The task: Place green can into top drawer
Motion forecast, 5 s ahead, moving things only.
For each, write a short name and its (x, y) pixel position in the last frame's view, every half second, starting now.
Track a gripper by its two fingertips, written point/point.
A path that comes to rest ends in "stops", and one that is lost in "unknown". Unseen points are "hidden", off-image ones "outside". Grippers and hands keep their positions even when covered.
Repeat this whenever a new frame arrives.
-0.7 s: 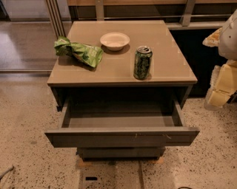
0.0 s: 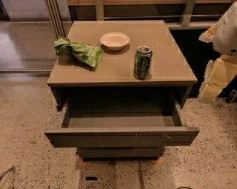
robot gripper with yellow fingers: (204, 100)/(200, 39) (183, 84)/(183, 31) (162, 69)/(165, 23) (159, 69)/(164, 24) (154, 68)/(160, 27) (147, 67)/(154, 31) (143, 71)/(149, 37) (141, 72)/(145, 44) (139, 68)/(142, 53) (139, 67)/(142, 55) (141, 67)/(144, 54)

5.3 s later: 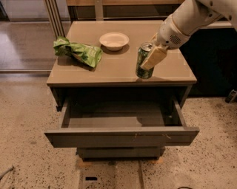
green can: (146, 61) (147, 67) (146, 73) (147, 90) (146, 103) (146, 106) (144, 110) (142, 113) (141, 114) stops
robot gripper with yellow fingers: (144, 68)/(146, 53) (145, 74)/(147, 59) (143, 80)/(146, 65) (145, 98)/(146, 81) (144, 111)/(145, 96) (143, 114)/(144, 98) (142, 117)/(143, 102) (140, 119)/(142, 105) (140, 120)/(141, 107) stops

